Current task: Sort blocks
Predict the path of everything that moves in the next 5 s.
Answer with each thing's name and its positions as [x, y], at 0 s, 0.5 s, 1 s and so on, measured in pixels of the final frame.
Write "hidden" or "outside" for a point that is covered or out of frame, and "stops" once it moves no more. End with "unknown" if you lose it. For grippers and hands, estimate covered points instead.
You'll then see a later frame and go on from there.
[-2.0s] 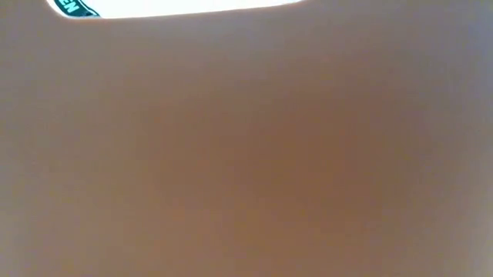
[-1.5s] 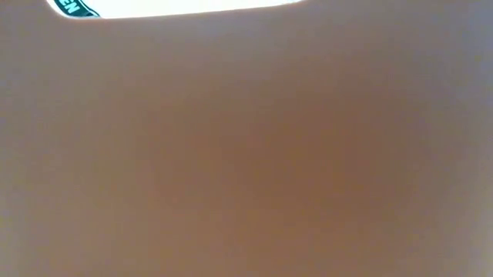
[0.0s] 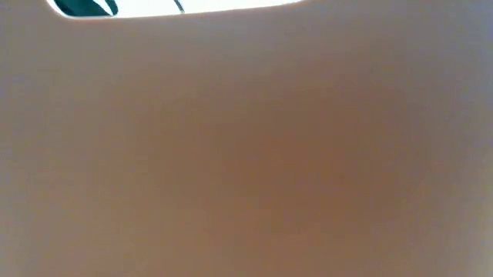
beige plastic bin with handle slot: [246, 142] [246, 142] [246, 142] [246, 142] [246, 142] [246, 142] [246, 142] [246, 142] [246, 142] [258, 133] [255, 136]

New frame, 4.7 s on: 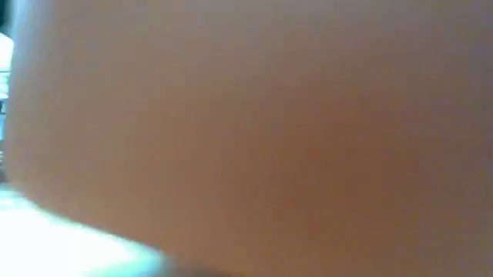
beige plastic bin with handle slot: [263, 128] [249, 141] stops

